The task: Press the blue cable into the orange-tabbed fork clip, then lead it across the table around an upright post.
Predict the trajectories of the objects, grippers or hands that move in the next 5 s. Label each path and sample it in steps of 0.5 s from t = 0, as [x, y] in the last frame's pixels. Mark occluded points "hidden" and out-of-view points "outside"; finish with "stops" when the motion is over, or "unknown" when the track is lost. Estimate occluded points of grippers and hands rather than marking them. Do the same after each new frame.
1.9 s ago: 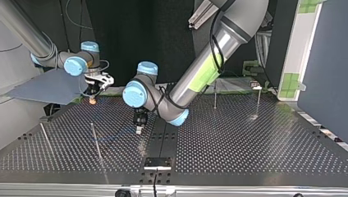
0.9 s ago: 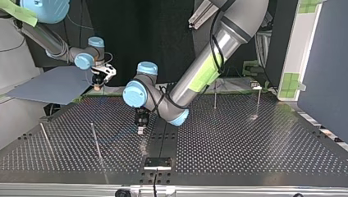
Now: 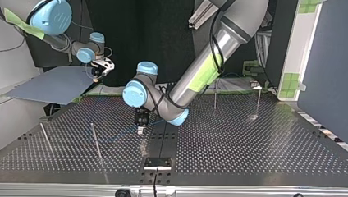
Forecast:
blue cable: [141, 127] [140, 125] [140, 121] [141, 120] [141, 117] [142, 118] [142, 118] [142, 116] stops
robot's left gripper: [141, 129] [141, 127] [141, 122] [140, 125] [142, 120] [145, 125] [141, 124] [135, 118] [120, 111] [116, 121] [113, 124]

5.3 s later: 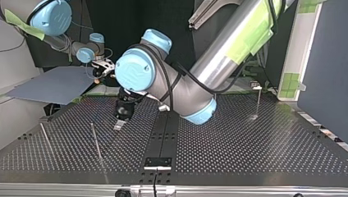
robot's left gripper: [119, 123] [128, 123] [128, 123] [130, 116] [133, 116] [138, 114] [144, 103] [153, 94] [158, 84] [164, 75] [172, 66]

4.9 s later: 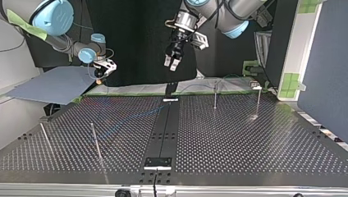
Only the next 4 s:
robot's left gripper: [170, 68] [179, 58] [181, 45] [182, 35] stops

